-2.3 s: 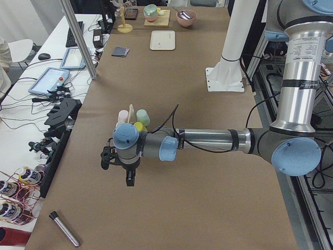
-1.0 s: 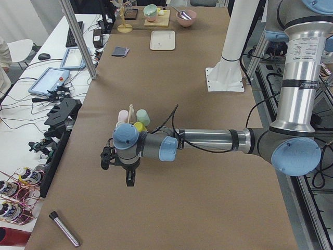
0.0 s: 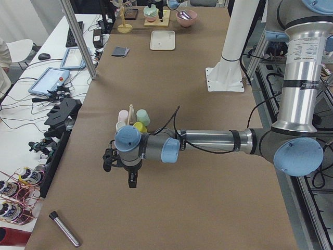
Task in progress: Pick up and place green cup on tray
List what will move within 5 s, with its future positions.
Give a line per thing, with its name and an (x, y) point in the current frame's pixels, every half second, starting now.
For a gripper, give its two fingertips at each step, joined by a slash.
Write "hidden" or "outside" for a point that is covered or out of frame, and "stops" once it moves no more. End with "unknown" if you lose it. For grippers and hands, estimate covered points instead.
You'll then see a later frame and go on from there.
robot's right gripper: (163, 21)/(163, 17) (162, 25)/(163, 20) (163, 27)/(164, 22) (163, 30)/(164, 25) (163, 32)/(164, 27) (164, 33)/(165, 29) stops

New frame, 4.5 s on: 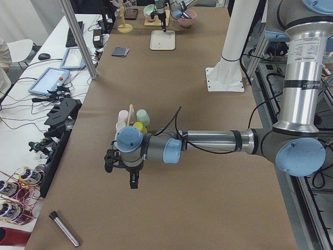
cream tray: (163, 40) (162, 40) (162, 40) (161, 40) (160, 40) (159, 39) (158, 38) (158, 37) (157, 35) (155, 39) (153, 44)
robot's left gripper: (136, 185)/(137, 166) (136, 185)/(137, 166) (136, 185)/(137, 166) (136, 185)/(137, 166) (135, 184)/(137, 165) (133, 177)/(135, 159) (136, 158)/(140, 141) (138, 141)/(148, 128) (141, 123)/(156, 118) (147, 109)/(163, 112) (151, 105)/(164, 115)
robot's right gripper: (165, 32)/(166, 31) (166, 32)/(166, 31) (165, 31)/(166, 31) (165, 31)/(165, 31) (164, 29)/(164, 29) (162, 28)/(162, 27) (162, 26)/(162, 26) (162, 24)/(162, 24) (161, 23)/(161, 23) (159, 25)/(159, 25) (158, 31)/(158, 31)

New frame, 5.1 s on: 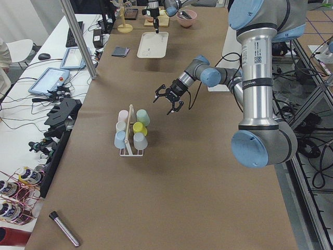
cream tray: (153, 45) (155, 53) (158, 61) (159, 69) (160, 74) (161, 77) (162, 80) (163, 83) stops
robot's left gripper: (152, 104)/(165, 115) (161, 106)/(170, 118) (160, 106)/(166, 118) (155, 107)/(160, 119) (152, 111)/(157, 122) (150, 112)/(155, 123) (145, 112)/(149, 122) (142, 111)/(146, 122) stops
robot's right gripper: (158, 32)/(158, 32) (159, 39)/(159, 39) (160, 48)/(160, 48) (162, 56)/(162, 56) (164, 60)/(164, 60) (165, 65)/(165, 65) (167, 67)/(167, 67) (168, 69)/(168, 68) (166, 68)/(167, 67) (160, 61)/(162, 58) (155, 50)/(156, 48)

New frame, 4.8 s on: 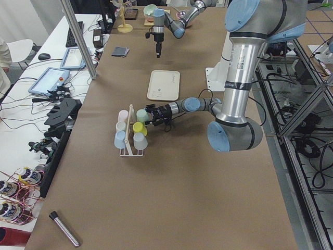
green cup: (143, 117) (142, 116) (141, 114) (142, 106) (143, 98) (144, 90) (145, 82) (150, 70) (153, 70) (156, 71) (158, 73)
robot's left gripper: (140, 113)/(145, 124) (139, 113)/(143, 122) (139, 112)/(142, 120) (140, 107)/(143, 116) (140, 95)/(143, 105) (142, 84)/(144, 95) (141, 74)/(145, 83) (146, 69)/(153, 71) (149, 71)/(157, 69) (154, 74)/(161, 70) (155, 76)/(162, 71)
robot's right gripper: (156, 54)/(158, 51) (153, 46)/(156, 43) (151, 38)/(153, 35) (152, 30)/(152, 25) (157, 26)/(156, 21) (162, 23)/(160, 19) (166, 20)/(165, 15) (169, 16)/(168, 11) (169, 12)/(169, 7) (170, 10)/(170, 5) (169, 9)/(170, 4)

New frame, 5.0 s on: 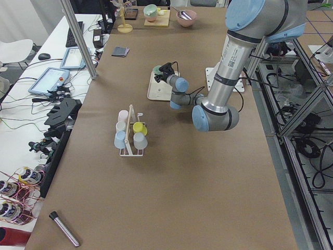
robot's left gripper: (155, 75)/(163, 71) (154, 78)/(162, 74) (154, 77)/(162, 73) (154, 78)/(164, 73) (155, 73)/(165, 68) (139, 61)/(149, 56) (106, 75)/(115, 70) (107, 131)/(116, 119) (129, 179)/(132, 160) (132, 183)/(134, 164) (133, 185)/(134, 166)

